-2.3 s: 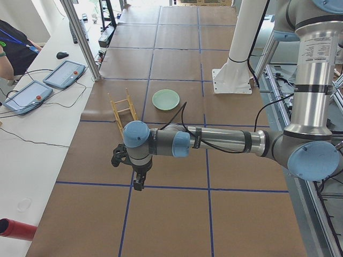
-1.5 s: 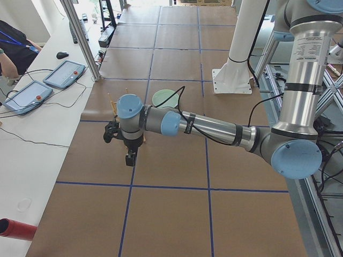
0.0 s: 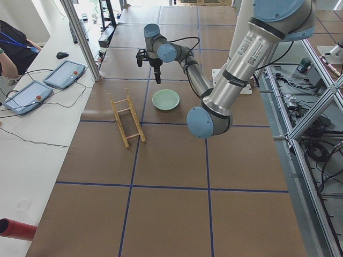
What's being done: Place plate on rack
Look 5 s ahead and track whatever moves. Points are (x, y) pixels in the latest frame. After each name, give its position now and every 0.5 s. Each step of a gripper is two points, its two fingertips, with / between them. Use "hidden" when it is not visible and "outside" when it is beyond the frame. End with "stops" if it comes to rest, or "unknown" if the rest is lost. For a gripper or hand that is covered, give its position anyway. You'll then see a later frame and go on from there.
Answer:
light green plate: (166, 100) (166, 100) (166, 100) (166, 100) (166, 100) (166, 100) (166, 100) (166, 101) (165, 99) (155, 92) (143, 84)
robot's left gripper: (159, 84)/(158, 73) (162, 86)/(160, 78) (167, 91)/(164, 84) (165, 94)/(163, 88) (165, 95)/(163, 90) (164, 94)/(163, 91) (164, 94)/(164, 91) (164, 93)/(164, 92) (163, 89)/(162, 89) (160, 81)/(160, 81) (146, 69)/(146, 69)

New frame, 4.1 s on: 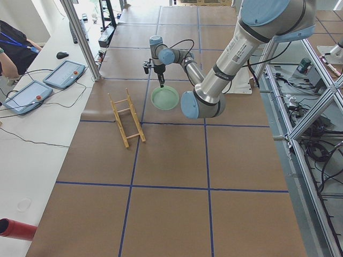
light green plate: (165, 98) (153, 90) (141, 83) (129, 76) (133, 79) (135, 81) (133, 81) (129, 90) (128, 99) (130, 99) (126, 90)
robot's left gripper: (162, 88)/(162, 88) (159, 79)/(159, 79) (142, 66)/(142, 66) (124, 57)/(124, 57) (129, 61)/(129, 60) (132, 61)/(132, 60) (129, 60)/(129, 60) (123, 71)/(123, 71) (126, 80)/(126, 80) (134, 84)/(134, 83) (129, 74)/(129, 74)

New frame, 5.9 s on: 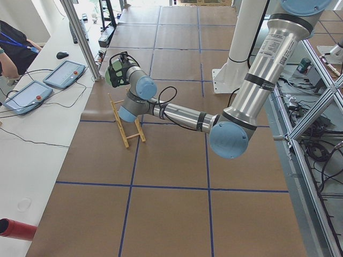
light green plate: (121, 74) (118, 77) (116, 79) (116, 83) (117, 86) (118, 89) (120, 92) (120, 92) (119, 93) stops
robot's left gripper: (121, 60)/(121, 59) (115, 64)/(115, 64) (116, 67)/(116, 67) (116, 70)/(116, 70) (116, 73)/(116, 73) (118, 77)/(118, 76) (119, 80)/(119, 80) (119, 81)/(119, 81) (119, 82)/(119, 82) (120, 87)/(118, 77) (121, 89)/(118, 74)

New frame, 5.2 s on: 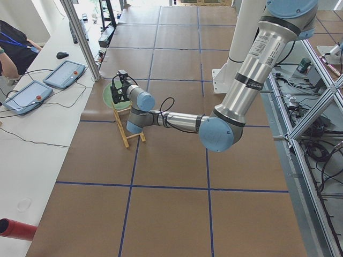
robot's left gripper: (121, 89)/(118, 74) (118, 93)/(118, 77) (113, 106)/(117, 90) (119, 129)/(126, 114) (122, 145)/(131, 131) (122, 161)/(131, 146) (130, 174)/(136, 157) (135, 183)/(139, 165) (137, 187)/(140, 168) (141, 189)/(143, 169) (144, 190)/(146, 170)

